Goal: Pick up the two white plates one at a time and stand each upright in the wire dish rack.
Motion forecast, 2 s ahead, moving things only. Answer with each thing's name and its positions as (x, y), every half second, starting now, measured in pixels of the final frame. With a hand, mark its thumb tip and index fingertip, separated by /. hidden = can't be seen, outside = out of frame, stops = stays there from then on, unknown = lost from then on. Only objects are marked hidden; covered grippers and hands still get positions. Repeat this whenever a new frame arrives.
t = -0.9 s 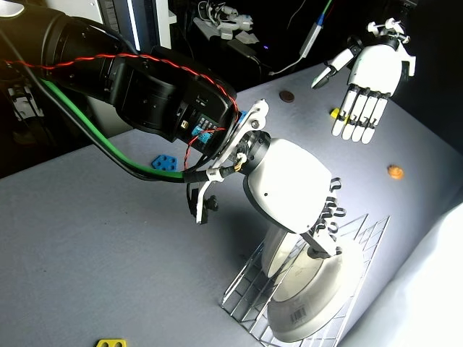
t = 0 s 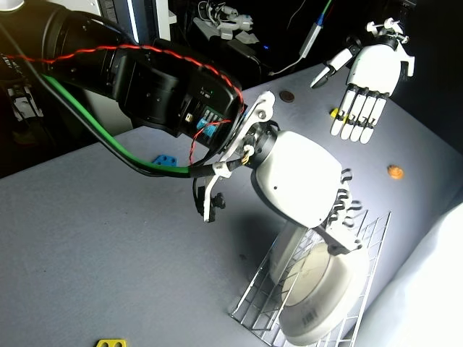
white plate: (323, 292) (318, 280) stops
left robot hand: (325, 229)/(346, 233) (329, 218)/(357, 223) (347, 186)/(379, 195) (346, 121)/(382, 132) (319, 129)/(350, 142)
right robot hand: (313, 87)/(333, 134) (313, 87)/(333, 134) (310, 86)/(331, 132) (299, 82)/(319, 128) (287, 74)/(305, 119)

